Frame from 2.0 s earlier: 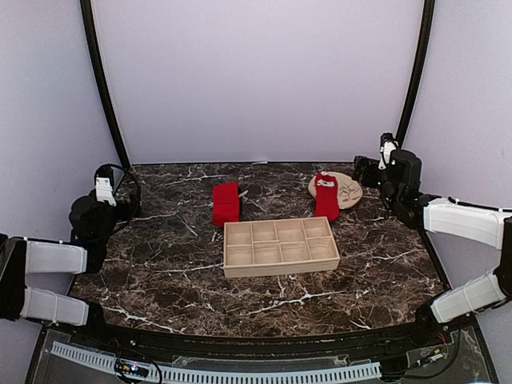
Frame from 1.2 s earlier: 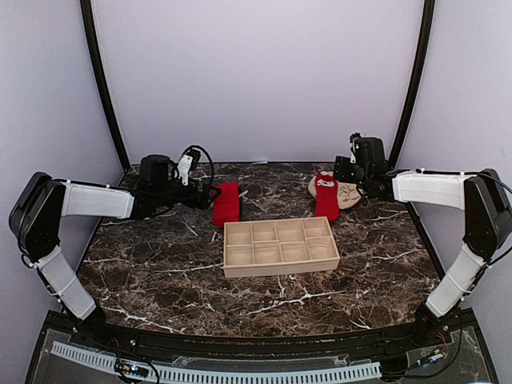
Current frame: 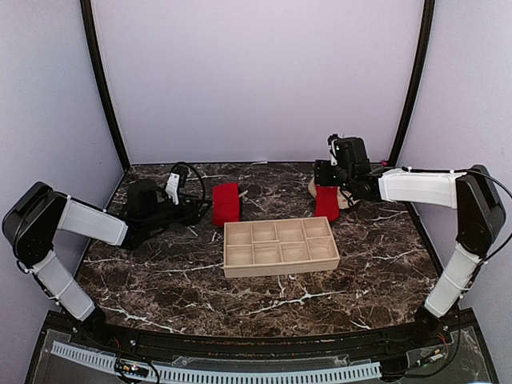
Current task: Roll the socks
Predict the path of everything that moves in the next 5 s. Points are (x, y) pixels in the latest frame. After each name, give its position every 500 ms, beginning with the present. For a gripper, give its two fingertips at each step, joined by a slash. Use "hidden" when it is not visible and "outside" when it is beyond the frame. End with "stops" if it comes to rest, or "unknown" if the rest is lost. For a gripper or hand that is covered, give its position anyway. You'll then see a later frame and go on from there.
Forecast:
robot's left gripper: (198, 198)/(211, 202) (210, 210)/(221, 213) (215, 210)/(224, 213) (218, 214)/(225, 216) (220, 213)/(225, 215) (221, 214)/(226, 215) (221, 215)/(225, 216) (221, 216)/(226, 217) (222, 216)/(227, 217) (219, 215)/(225, 217) (209, 195)/(217, 197)
robot's right gripper: (314, 168)/(336, 169) (300, 170)/(322, 170) (287, 169)/(309, 167) (285, 171)/(306, 169) (258, 194)/(278, 190) (240, 210)/(258, 206) (231, 211)/(248, 208) (229, 214)/(241, 212) (232, 215)/(235, 214) (235, 216)/(235, 216) (234, 178)/(235, 178)

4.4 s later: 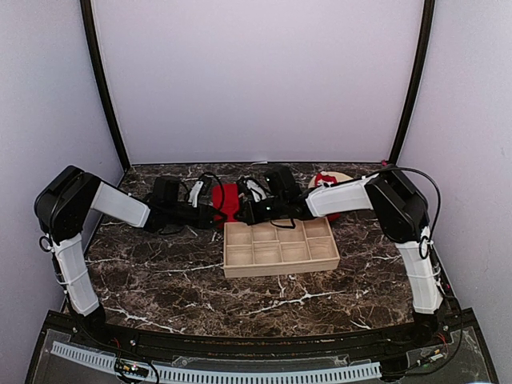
red sock: (226, 205) (230, 201) (234, 197) (238, 194) (242, 190) (247, 186) (251, 182) (255, 179) (259, 175) (264, 171) (268, 167)
robot's left gripper: (220, 216)/(226, 217) (209, 197)/(217, 199) (218, 195)/(226, 200) (224, 200)/(232, 204) (227, 204)/(235, 209) (243, 206)/(251, 212) (253, 211)/(260, 218) (253, 200)/(263, 206) (240, 197)/(253, 202) (222, 197)/(237, 198) (194, 195)/(208, 194)
robot's right gripper: (235, 217)/(235, 217) (233, 184)/(233, 184) (251, 162)/(252, 162) (244, 176)/(244, 176) (238, 163)/(238, 163) (263, 148)/(263, 148) (275, 145)/(275, 145) stops

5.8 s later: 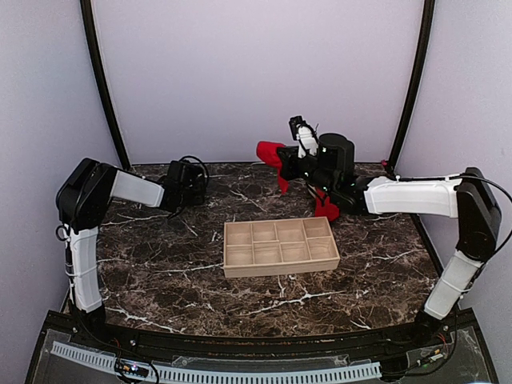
red sock: (274, 162) (308, 162) (339, 188) (343, 209) (341, 216) (341, 216) (341, 217) (340, 218) (339, 219) (315, 229) (272, 246)
wooden compartment tray: (280, 247) (280, 247) (280, 247) (280, 248) (274, 251) (264, 246) (258, 220) (257, 206) stops
robot's left gripper: (187, 194)/(202, 191) (206, 194)/(222, 193) (215, 223)/(231, 224) (217, 234)/(230, 235) (224, 232)/(229, 232) (211, 225)/(214, 225) (207, 205)/(209, 205) (212, 194)/(215, 194) (209, 190)/(222, 190) (211, 189)/(225, 189) (210, 188)/(226, 188)
robot's right gripper: (278, 150)/(278, 150) (311, 150)/(311, 150) (344, 176)/(345, 176) (347, 198)/(348, 198) (346, 205)/(346, 205) (346, 206)/(346, 206) (346, 208)/(347, 208) (346, 208)/(347, 208) (345, 209)/(346, 209) (329, 212)/(329, 212) (265, 240)/(266, 240)

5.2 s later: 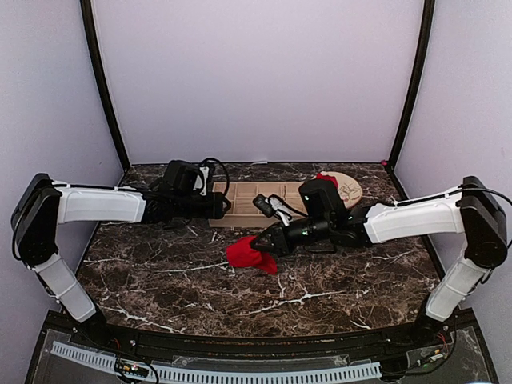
red sock: (251, 254) (240, 244) (251, 252) (269, 254) (278, 274) (269, 283) (261, 278) (260, 278) (260, 278) (260, 268) (261, 262)
robot's left gripper: (216, 205)/(230, 205) (223, 220)/(235, 220) (224, 221)/(235, 221) (221, 222)/(232, 223) (228, 229)/(238, 231) (229, 233)/(238, 235) (227, 239)/(236, 241) (232, 244)/(241, 247) (238, 248)/(247, 251) (238, 248)/(247, 251) (236, 252)/(245, 256)
robot's right gripper: (251, 245)/(251, 245) (246, 230)/(246, 230) (250, 239)/(251, 239) (263, 240)/(263, 240) (282, 260)/(283, 260) (246, 265)/(252, 265) (246, 245)/(255, 243) (266, 279)/(279, 271) (274, 288)/(288, 278) (280, 276)/(280, 275) (272, 247)/(273, 247)

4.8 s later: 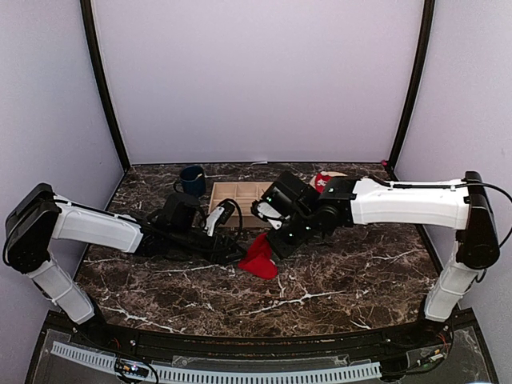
red sock: (259, 258) (264, 269) (269, 279) (272, 286) (267, 280) stops
robot's left gripper: (236, 251)/(246, 254) (237, 252)/(247, 257) (235, 240)/(245, 245) (232, 246)/(241, 252) (235, 249)/(244, 256) (247, 270)/(253, 282) (254, 288)/(257, 306) (263, 295)/(263, 310) (267, 299)/(267, 314) (265, 305)/(264, 317) (264, 310)/(264, 313)
robot's right gripper: (273, 245)/(273, 245) (278, 262)/(279, 261) (289, 259)/(290, 259) (284, 265)/(285, 264) (273, 248)/(280, 242) (285, 237)/(298, 226) (297, 233)/(312, 225) (302, 226)/(318, 220) stops

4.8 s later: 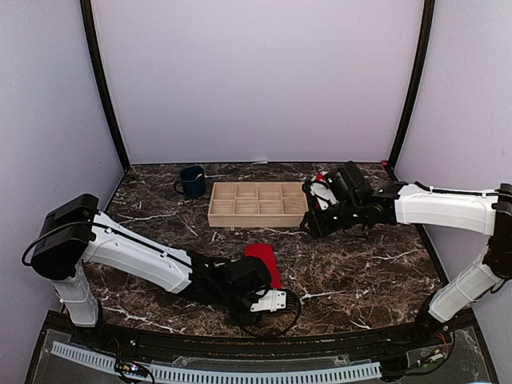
red sock: (266, 278) (266, 278) (265, 273) (257, 274) (257, 276) (253, 277) (249, 278) (247, 278) stops
robot's left gripper: (264, 309)/(264, 313) (263, 309)/(264, 310) (260, 303)/(260, 304) (251, 304)/(251, 305) (251, 308)/(252, 308) (250, 307)/(250, 307) (247, 309)/(247, 309) (245, 312)/(245, 312) (244, 312)/(244, 312) (237, 307)/(239, 307) (232, 299)/(234, 299)
robot's right gripper: (302, 226)/(317, 220) (300, 227)/(315, 222) (302, 243)/(317, 236) (297, 273)/(310, 261) (284, 305)/(293, 288) (267, 316)/(271, 298) (260, 315)/(262, 302) (258, 313)/(259, 303) (256, 310)/(256, 306) (255, 310)/(255, 308) (254, 311)/(254, 310)

